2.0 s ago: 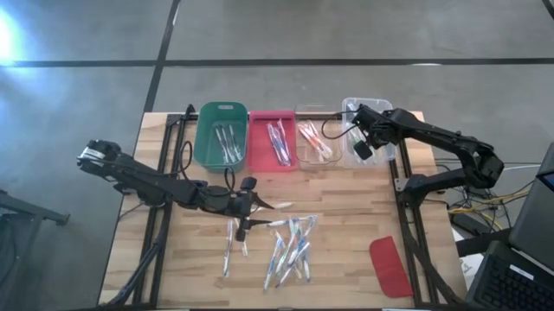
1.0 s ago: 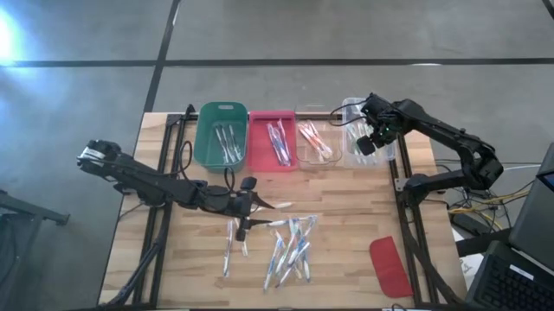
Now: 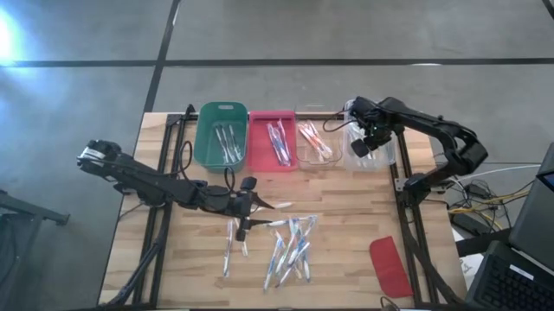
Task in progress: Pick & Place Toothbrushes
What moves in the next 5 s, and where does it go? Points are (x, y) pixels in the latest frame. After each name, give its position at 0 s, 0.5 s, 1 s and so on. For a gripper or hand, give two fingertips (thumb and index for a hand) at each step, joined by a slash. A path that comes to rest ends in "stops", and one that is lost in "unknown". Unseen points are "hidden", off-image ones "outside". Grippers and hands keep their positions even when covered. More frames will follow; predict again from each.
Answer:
robot's left gripper: (274, 208)/(272, 221) (274, 208)/(272, 221) (274, 208)/(272, 221) (274, 208)/(272, 221) (274, 208)/(272, 221) (274, 208)/(272, 221) (275, 207)/(273, 220) (275, 204)/(274, 217) (268, 195)/(270, 207) (266, 198)/(268, 209) (270, 200)/(271, 211)
robot's right gripper: (373, 148)/(376, 146) (371, 136)/(377, 133) (384, 122)/(384, 122) (366, 120)/(366, 120) (349, 120)/(349, 120) (348, 115)/(348, 115) (355, 111)/(355, 111) (351, 142)/(351, 142) (340, 163)/(340, 163) stops

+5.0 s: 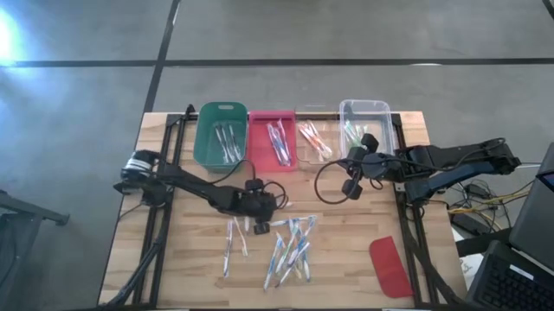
orange wrapped toothbrush: (270, 207) (270, 207) (269, 206) (273, 189) (284, 206) (277, 212) (279, 213) (281, 215) stops
robot's left gripper: (270, 201)/(272, 211) (271, 203)/(272, 207) (268, 203)/(269, 205) (271, 188)/(271, 190) (285, 205)/(285, 206) (278, 210)/(278, 212) stops
robot's right gripper: (337, 162)/(337, 162) (336, 163)/(336, 163) (336, 163)/(337, 163) (337, 166)/(337, 166) (330, 185)/(330, 185) (321, 195)/(321, 195) (306, 215)/(306, 215) (290, 220)/(290, 212) (282, 223)/(282, 208) (277, 222)/(277, 212) (277, 217)/(277, 216)

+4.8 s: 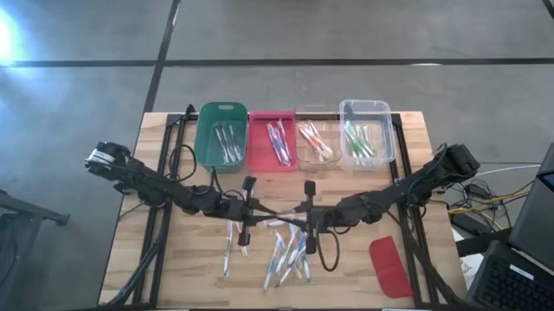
orange wrapped toothbrush: (282, 215) (284, 217) (299, 192) (307, 144) (310, 135) (313, 137) stops
robot's left gripper: (279, 214)/(279, 215) (279, 216)/(279, 219) (277, 205)/(276, 216) (261, 184)/(263, 195) stops
robot's right gripper: (277, 218)/(277, 215) (278, 218)/(278, 216) (291, 196)/(292, 195) (313, 144)/(314, 143) (315, 126)/(315, 125) (306, 124)/(306, 123) (311, 131)/(311, 130) (312, 131)/(312, 131) (312, 133)/(316, 129) (311, 137)/(316, 130) (303, 135)/(306, 131)

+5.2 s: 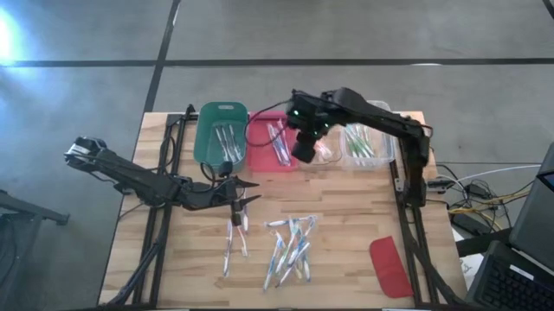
robot's left gripper: (259, 184)/(261, 195) (259, 185)/(261, 195) (259, 184)/(261, 194) (260, 187)/(261, 197) (251, 192)/(252, 202) (227, 170)/(230, 179) (227, 166)/(232, 174) (239, 184)/(246, 188) (246, 197)/(254, 198) (243, 206)/(251, 207) (242, 208)/(250, 209)
robot's right gripper: (301, 141)/(301, 139) (314, 161)/(314, 161) (329, 171)/(329, 171) (340, 176)/(340, 176) (334, 177)/(334, 177) (336, 162)/(336, 162) (343, 146)/(343, 146) (348, 147)/(348, 147) stops

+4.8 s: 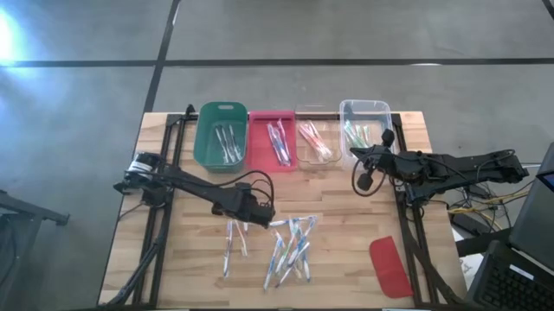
gray wrapped toothbrush: (245, 209) (249, 209) (258, 206) (275, 186) (253, 153) (235, 134) (222, 124) (225, 130) (228, 139) stops
hand on the left: outside outside outside outside outside outside (163, 309)/(158, 306) (192, 309)/(196, 300) (198, 309)/(203, 298) stops
robot's left gripper: (241, 206)/(250, 207) (245, 209)/(250, 210) (250, 209)/(251, 209) (275, 188)/(275, 189) (255, 149)/(255, 150) (225, 120)/(224, 121) (215, 113)/(214, 114) (218, 121)/(218, 122) (217, 132)/(216, 132) (220, 135)/(218, 135) (223, 133)/(220, 135)

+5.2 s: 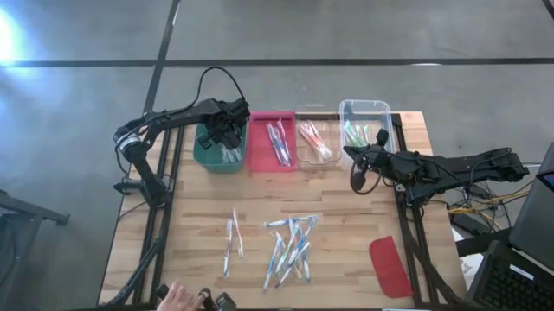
blue wrapped toothbrush: (273, 263) (273, 263) (273, 263) (273, 263) (273, 263) (273, 263) (273, 263) (271, 263) (269, 263) (268, 256) (261, 250)
robot's left gripper: (224, 132)/(219, 135) (232, 128)/(229, 132) (238, 139)/(236, 145) (249, 154)/(251, 160) (275, 187)/(277, 194) (283, 215)/(286, 224) (286, 231)/(291, 239) (287, 238)/(292, 246) (287, 239)/(293, 246) (289, 241)/(291, 243) (295, 233)/(296, 234)

